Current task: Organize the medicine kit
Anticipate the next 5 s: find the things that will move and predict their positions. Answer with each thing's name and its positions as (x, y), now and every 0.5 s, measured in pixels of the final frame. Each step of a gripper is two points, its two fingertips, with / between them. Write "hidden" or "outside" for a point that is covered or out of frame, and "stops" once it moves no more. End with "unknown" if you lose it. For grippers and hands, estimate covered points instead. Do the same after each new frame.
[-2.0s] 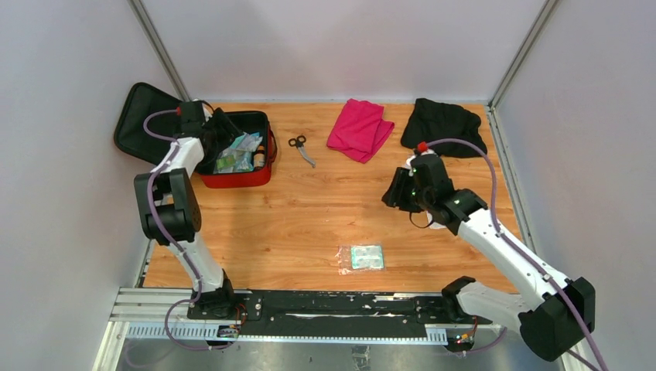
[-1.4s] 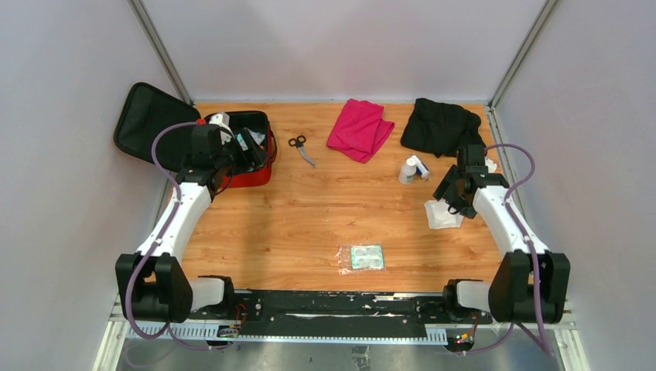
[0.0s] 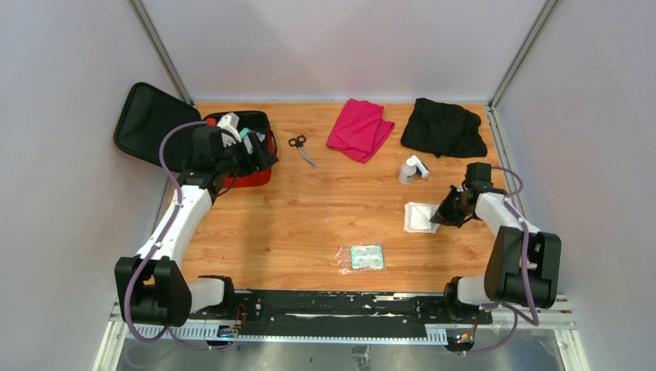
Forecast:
white gauze packet: (421, 217) (380, 210) (345, 198) (339, 197) (329, 189) (285, 156) (240, 123) (233, 129) (227, 136) (222, 140) (222, 140)
robot's left gripper: (258, 164)/(277, 158) (313, 202)/(329, 203) (324, 203)/(338, 203) (332, 202)/(339, 202) (334, 192)/(336, 192) (256, 133)/(258, 132) (237, 125)/(239, 123) (223, 139)/(230, 132) (217, 147)/(237, 131) (236, 168)/(261, 159) (236, 168)/(262, 160)
robot's right gripper: (431, 220)/(431, 220) (389, 219)/(389, 219) (356, 201)/(356, 201) (350, 201)/(350, 201) (354, 195)/(361, 200) (370, 196)/(380, 201) (380, 204)/(390, 209) (383, 206)/(393, 211) (397, 192)/(416, 197) (401, 166)/(426, 168) (404, 165)/(420, 165)

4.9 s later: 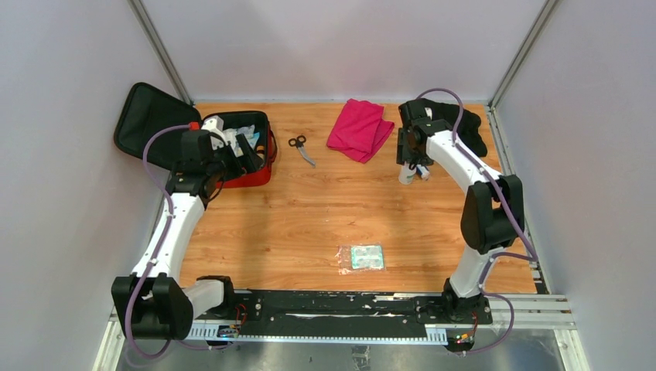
white plastic bottle: (407, 173) (406, 174) (396, 182) (354, 200) (347, 206) (346, 206) (330, 172) hidden hidden hidden hidden
robot's left gripper: (236, 168)/(262, 160) (236, 168)/(261, 159) (259, 166)/(284, 165) (308, 185)/(328, 205) (330, 203)/(345, 225) (338, 208)/(346, 220) (327, 188)/(338, 199) (265, 140)/(280, 141) (238, 147)/(251, 145) (237, 156)/(255, 155) (233, 148)/(256, 146)
robot's right gripper: (405, 163)/(422, 164) (406, 168)/(416, 168) (397, 176)/(405, 176) (360, 192)/(366, 192) (352, 200)/(355, 200) (350, 201)/(353, 200) (366, 185)/(380, 180) (387, 187)/(406, 183) (388, 199)/(407, 195) (391, 202)/(411, 200) (398, 195)/(420, 195)

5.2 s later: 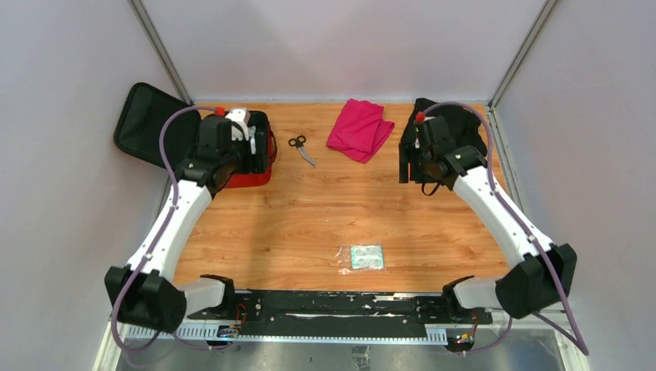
small white and blue tube: hidden hidden (420, 171) (388, 182) (356, 194) (332, 198) (314, 197) (297, 192) (265, 169) (234, 149) (219, 160)
robot's left gripper: (242, 160)/(267, 161) (245, 172)/(270, 174) (247, 172)/(273, 175) (246, 172)/(272, 175) (264, 176)/(288, 176) (284, 186)/(298, 180) (299, 192)/(309, 188) (302, 191)/(307, 189) (275, 154)/(282, 152) (229, 139)/(238, 138) (214, 143)/(235, 143)
robot's right gripper: (402, 178)/(426, 177) (407, 171)/(429, 166) (412, 169)/(428, 167) (411, 175)/(417, 175) (368, 192)/(374, 192) (315, 205)/(319, 204) (298, 203)/(302, 202) (296, 207)/(305, 204) (319, 206)/(336, 198) (333, 221)/(349, 213) (338, 226)/(355, 219)

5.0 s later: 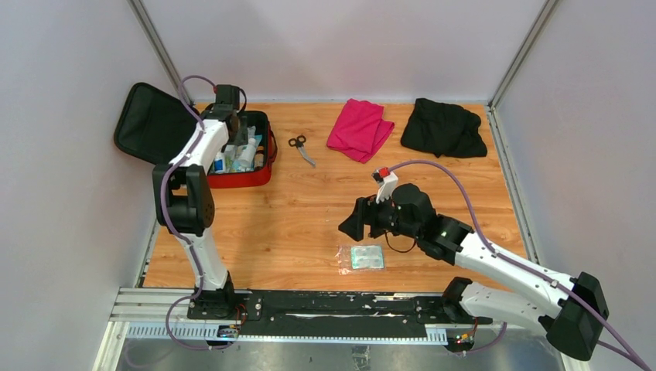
black-handled scissors: (301, 150) (301, 150) (301, 150) (301, 150) (303, 156) (308, 169) (317, 180) (329, 199) (339, 217) stops
robot's left gripper: (215, 143)/(236, 142) (267, 133)/(289, 131) (295, 146)/(313, 143) (296, 151)/(310, 149) (299, 153)/(306, 152) (306, 168)/(311, 168) (313, 175)/(318, 175) (325, 199)/(329, 199) (331, 220)/(340, 221) (302, 201)/(319, 203) (247, 194)/(270, 197)
robot's right gripper: (339, 226)/(357, 218) (355, 224)/(376, 220) (368, 223)/(389, 221) (370, 224)/(391, 222) (371, 224)/(393, 222) (374, 228)/(393, 230) (379, 223)/(397, 230) (383, 231)/(402, 238) (381, 231)/(401, 238) (363, 224)/(385, 229) (326, 214)/(343, 216)

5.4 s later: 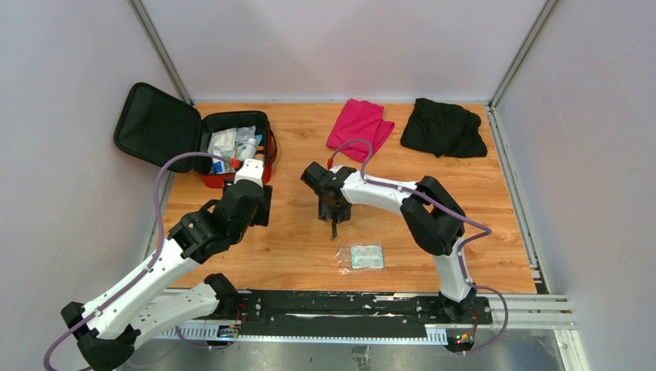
black-handled scissors: (336, 219) (335, 220) (336, 222) (333, 225) (332, 225) (331, 225) (330, 225) (330, 225) (315, 167) (271, 150) hidden
robot's left gripper: (242, 200)/(264, 204) (241, 201)/(264, 204) (251, 204)/(273, 206) (289, 224)/(304, 218) (301, 224)/(312, 216) (314, 219)/(321, 212) (323, 214)/(323, 214) (322, 213)/(322, 213) (312, 158)/(313, 158) (250, 125)/(251, 125) (235, 129)/(236, 129)
robot's right gripper: (327, 220)/(340, 220) (332, 221)/(335, 220) (336, 227)/(339, 225) (335, 232)/(338, 231) (332, 232)/(334, 231) (330, 233)/(333, 231) (331, 232)/(333, 231) (332, 223)/(348, 214) (356, 221)/(376, 212) (367, 230)/(386, 221) (372, 241)/(391, 233)

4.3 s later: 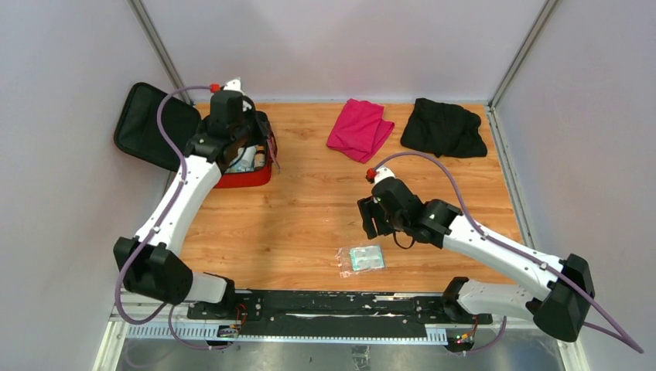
red medicine case with black lid: (195, 135) (195, 135) (195, 135) (195, 135) (195, 135) (202, 140) (244, 163) (271, 183) (276, 187) stops
white gauze packet: hidden hidden hidden hidden hidden (230, 145) (259, 155) (286, 170) hidden hidden (292, 173)
white plastic bottle: (249, 150) (249, 150) (249, 150) (249, 150) hidden hidden hidden hidden hidden hidden (321, 190)
black-handled scissors: (271, 150) hidden hidden hidden hidden hidden hidden hidden hidden hidden (310, 188)
robot's left gripper: (265, 131)/(266, 131) (239, 133)/(240, 133) (226, 126)/(228, 127) (234, 140)/(251, 141) (251, 154)/(267, 153) (267, 165)/(280, 165) (302, 183)/(314, 184) (335, 211)/(348, 214) (308, 195)/(327, 196) (266, 226)/(285, 218) (267, 226)/(283, 214)
robot's right gripper: (364, 226)/(384, 218) (372, 239)/(391, 231) (371, 245)/(389, 237) (370, 243)/(389, 235) (371, 240)/(389, 234) (374, 244)/(392, 238) (378, 244)/(397, 239) (384, 254)/(406, 251) (378, 255)/(400, 253) (369, 252)/(389, 250) (369, 253)/(388, 251)

